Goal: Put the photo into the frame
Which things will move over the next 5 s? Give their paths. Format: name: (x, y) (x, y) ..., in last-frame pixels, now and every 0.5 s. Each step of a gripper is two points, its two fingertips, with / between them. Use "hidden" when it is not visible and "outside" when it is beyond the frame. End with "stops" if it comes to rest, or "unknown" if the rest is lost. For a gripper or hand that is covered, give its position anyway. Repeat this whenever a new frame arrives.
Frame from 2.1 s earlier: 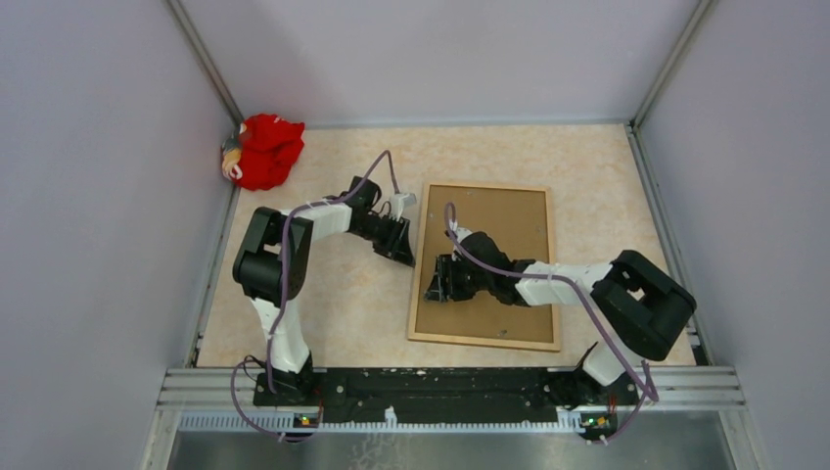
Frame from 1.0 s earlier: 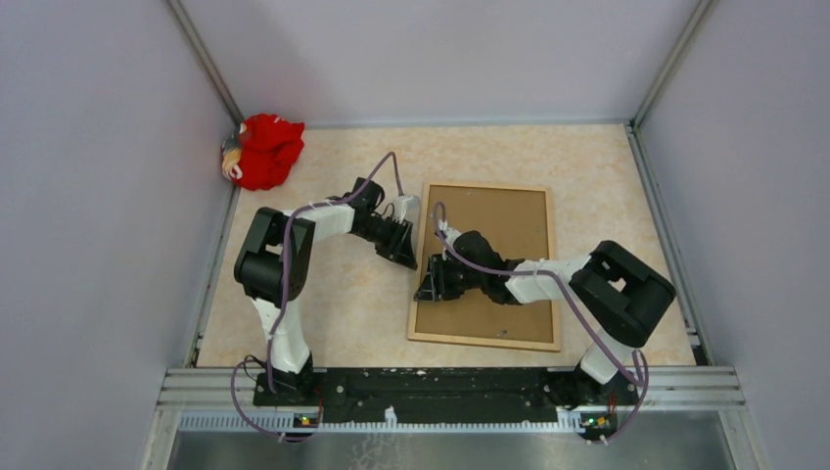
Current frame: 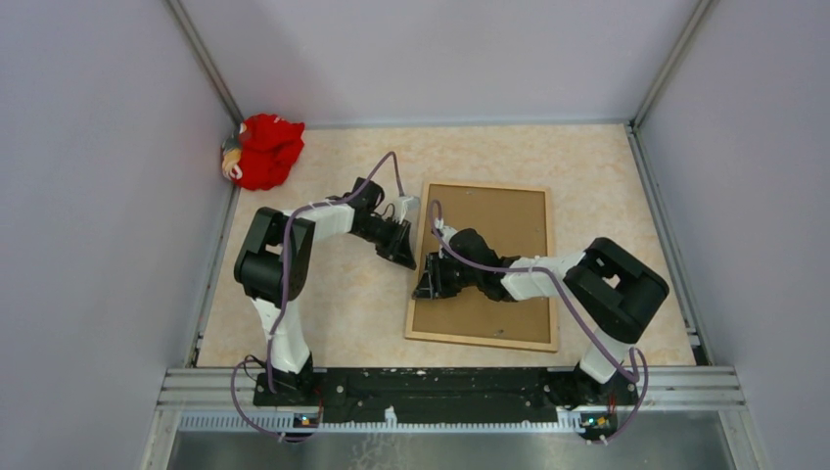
robot's left gripper: (415, 266)/(416, 267) (415, 266)/(416, 267) (417, 267)/(417, 267) (418, 268)/(418, 268) (420, 269)/(420, 269) (419, 269)/(419, 269) (419, 255)/(422, 256) (424, 231)/(428, 232) stops
robot's right gripper: (413, 294)/(420, 293) (412, 292)/(416, 291) (425, 288)/(431, 288) (428, 299)/(435, 298) (421, 294)/(428, 293) (419, 294)/(426, 293) (437, 241)/(450, 241) (440, 220)/(452, 223) (433, 217)/(442, 218) (430, 216)/(437, 217) (429, 217)/(435, 218)

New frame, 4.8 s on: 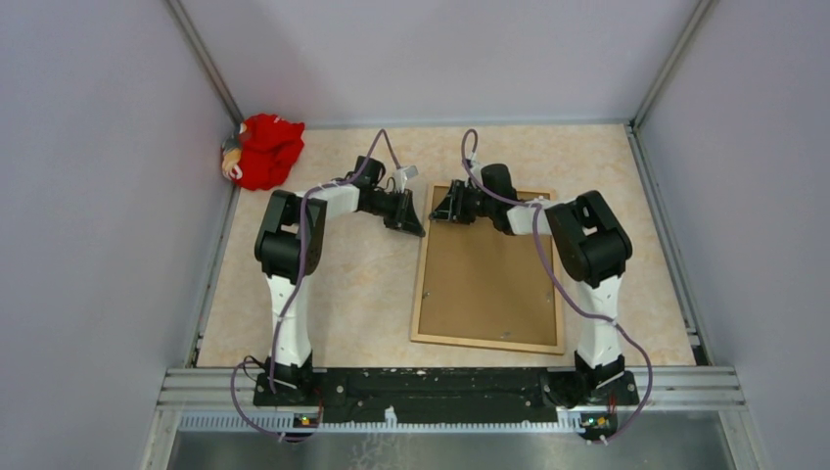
robot's left gripper: (424, 234)/(425, 234) (424, 234)/(425, 234) (423, 234)/(424, 234) (422, 235)/(425, 235) (425, 230)/(427, 230) (425, 229)/(426, 229) (425, 229)/(426, 229) (425, 229)/(426, 229) (425, 229)/(425, 229) (424, 230)/(425, 229) (407, 240)/(415, 244)
robot's right gripper: (430, 217)/(436, 218) (429, 216)/(434, 218) (427, 217)/(432, 218) (434, 212)/(439, 212) (431, 210)/(435, 210) (432, 212)/(435, 212) (430, 215)/(433, 215) (430, 215)/(432, 215) (427, 221)/(429, 221) (420, 210)/(433, 212) (520, 180)/(548, 196)

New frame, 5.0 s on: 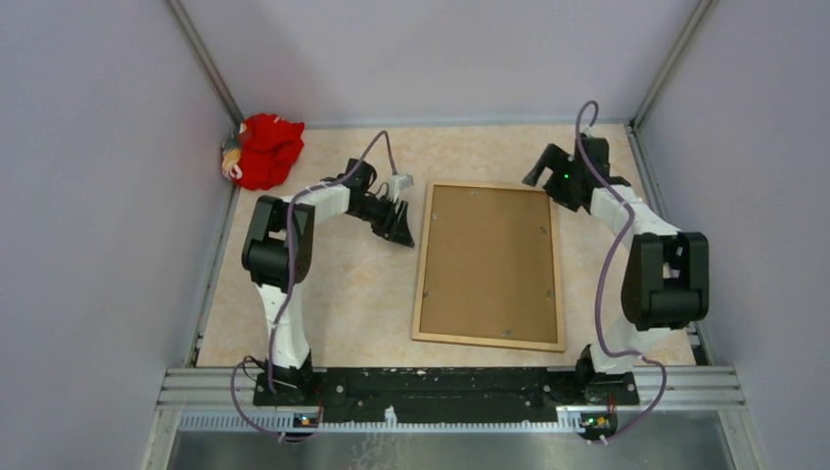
wooden picture frame: (490, 264) (485, 262) (453, 246) (446, 248) (446, 249) (446, 249) (450, 251) stops
robot's left gripper: (406, 241)/(414, 245) (412, 262)/(418, 270) (411, 286)/(417, 298) (368, 201)/(378, 214) (349, 227)/(356, 230) (356, 241)/(358, 241) (359, 243)/(360, 243) stops
robot's right gripper: (524, 182)/(552, 199) (515, 193)/(543, 210) (415, 158)/(441, 165) (433, 153)/(462, 160) (395, 223)/(424, 223) (372, 237)/(393, 238) (363, 239)/(379, 241) (361, 243)/(376, 245) stops

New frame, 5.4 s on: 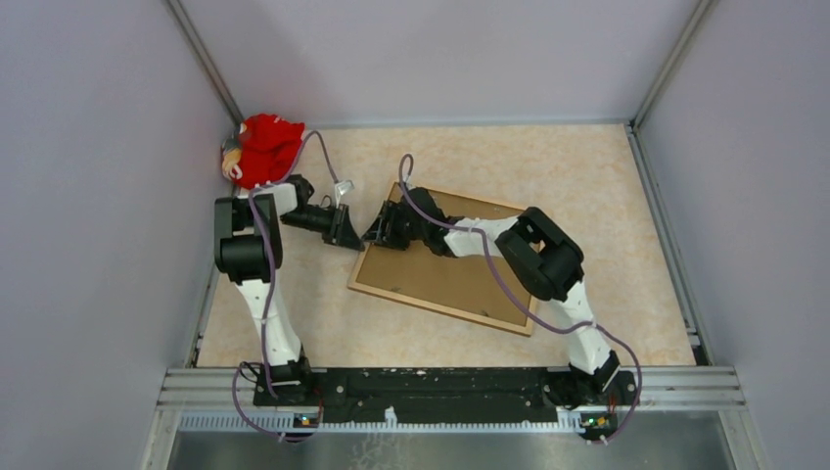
wooden picture frame: (455, 254) (456, 255) (461, 257) (458, 241) (448, 234) (446, 234) (448, 235) (457, 243) stops
robot's left gripper: (364, 248)/(365, 248) (358, 249)/(363, 251) (362, 257)/(367, 262) (377, 275)/(381, 282) (398, 305)/(402, 323) (372, 224)/(378, 236) (360, 225)/(363, 226) (377, 263)/(378, 263) (381, 266)/(384, 267) (386, 262)/(387, 262) (386, 262)/(387, 262)
robot's right gripper: (363, 238)/(374, 242) (457, 199)/(483, 213) (544, 233)/(570, 256) (503, 180)/(529, 197) (443, 156)/(470, 165) (474, 181)/(506, 191) (489, 257)/(519, 270) (498, 242)/(525, 259) (506, 222)/(535, 235) (417, 250)/(441, 253) (384, 256)/(404, 258)

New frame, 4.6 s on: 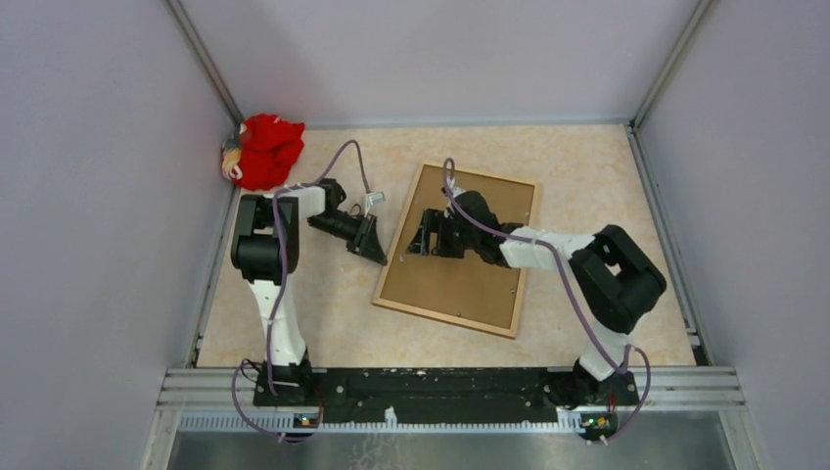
robot's left gripper: (386, 262)/(388, 262) (386, 262)/(388, 262) (386, 262)/(387, 262) (386, 262)/(387, 262) (386, 262)/(387, 262) (386, 262)/(387, 262) (386, 262)/(387, 262) (379, 259)/(382, 261) (396, 284)/(399, 288) (390, 219)/(394, 221) (410, 225)/(413, 225)
robot's right gripper: (408, 249)/(430, 251) (383, 258)/(404, 259) (382, 257)/(403, 259) (386, 254)/(406, 256) (382, 255)/(401, 257) (379, 253)/(397, 256) (378, 251)/(397, 255) (463, 194)/(489, 207) (514, 209)/(542, 225) (462, 185)/(490, 195) (406, 201)/(429, 208)

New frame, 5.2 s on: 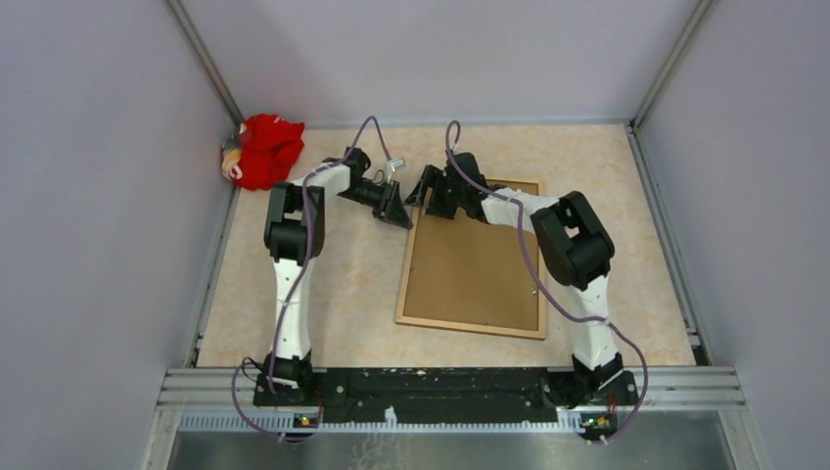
wooden picture frame: (476, 253) (476, 253) (476, 253) (476, 253) (476, 253) (476, 253) (476, 253) (476, 253) (473, 251) (466, 247) (450, 243)
robot's left gripper: (411, 227)/(413, 227) (410, 227)/(412, 227) (410, 227)/(412, 227) (410, 228)/(412, 228) (409, 228)/(411, 228) (409, 229)/(411, 229) (409, 230)/(411, 230) (396, 236)/(400, 237) (399, 256)/(403, 260) (407, 283)/(411, 287) (421, 305)/(423, 316)
robot's right gripper: (406, 203)/(425, 211) (406, 203)/(424, 212) (407, 202)/(423, 212) (410, 201)/(423, 212) (412, 204)/(426, 216) (406, 201)/(420, 213) (405, 201)/(420, 213) (465, 170)/(487, 187) (531, 200)/(556, 222) (466, 166)/(492, 180) (407, 189)/(432, 196)

